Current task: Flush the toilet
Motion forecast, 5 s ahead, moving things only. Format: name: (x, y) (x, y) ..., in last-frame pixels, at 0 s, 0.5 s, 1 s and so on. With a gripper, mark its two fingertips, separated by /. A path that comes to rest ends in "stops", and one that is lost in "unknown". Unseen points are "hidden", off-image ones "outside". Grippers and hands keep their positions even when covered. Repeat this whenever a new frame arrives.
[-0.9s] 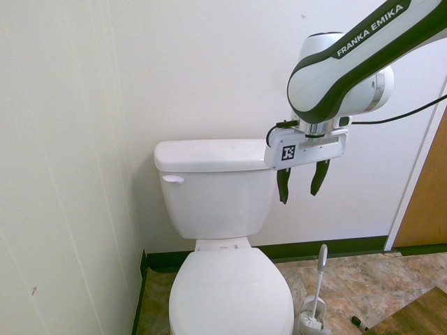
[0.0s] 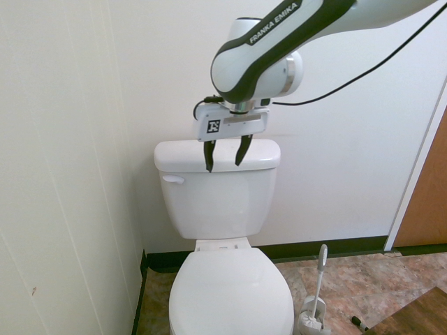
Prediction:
robot gripper: (210, 172)/(237, 165) (187, 174)/(213, 168) (166, 175)/(191, 169) (163, 171)/(181, 168) (164, 169)/(174, 166) (166, 171)/(170, 170) (166, 180)/(168, 180) (167, 186)/(169, 186) (169, 181)/(171, 180) (181, 166)/(184, 165) (193, 158)/(196, 158)

